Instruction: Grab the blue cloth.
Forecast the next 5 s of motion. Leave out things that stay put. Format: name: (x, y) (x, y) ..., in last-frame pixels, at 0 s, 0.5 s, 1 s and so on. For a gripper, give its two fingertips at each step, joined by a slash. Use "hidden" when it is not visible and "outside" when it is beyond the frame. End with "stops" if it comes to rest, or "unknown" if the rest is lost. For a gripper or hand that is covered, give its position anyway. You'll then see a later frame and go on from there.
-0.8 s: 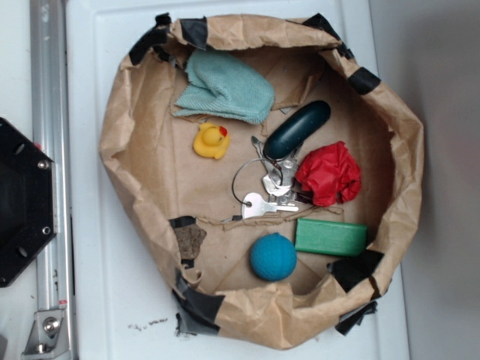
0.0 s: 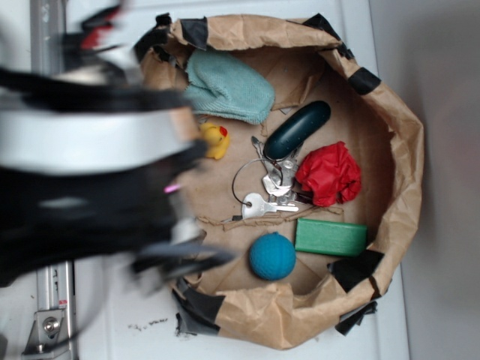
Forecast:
light blue cloth: (223, 88) (223, 88) (223, 88) (228, 87) (234, 86) (234, 86) (230, 88) hidden hidden hidden (221, 90)
yellow rubber duck: (211, 140) hidden hidden hidden (221, 136) (224, 136) (222, 137) hidden hidden hidden (212, 139)
black robot gripper: (154, 218)/(146, 105) (226, 180)/(224, 89) (226, 148)/(226, 73) (226, 125)/(223, 62) (237, 111)/(230, 59) (237, 103)/(231, 68) (231, 96)/(229, 81) (219, 106)/(217, 88) (209, 119)/(205, 96) (215, 128)/(212, 102) (225, 137)/(222, 87)

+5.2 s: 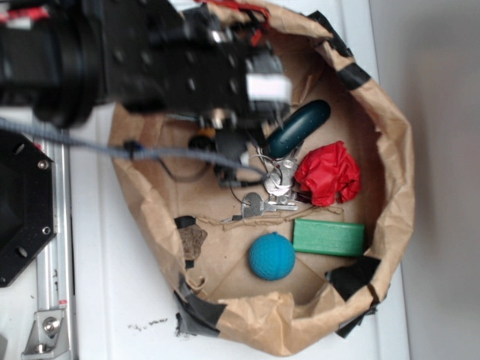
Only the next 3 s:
light blue cloth: (221, 90) (223, 92) (223, 91) (223, 90) (223, 94) (245, 122) (276, 140)
black robot gripper: (229, 139)/(227, 78) (221, 118)/(218, 64) (220, 109)/(218, 69) (220, 96)/(218, 77) (216, 100)/(215, 85) (235, 124)/(233, 107) (266, 144)/(265, 124)

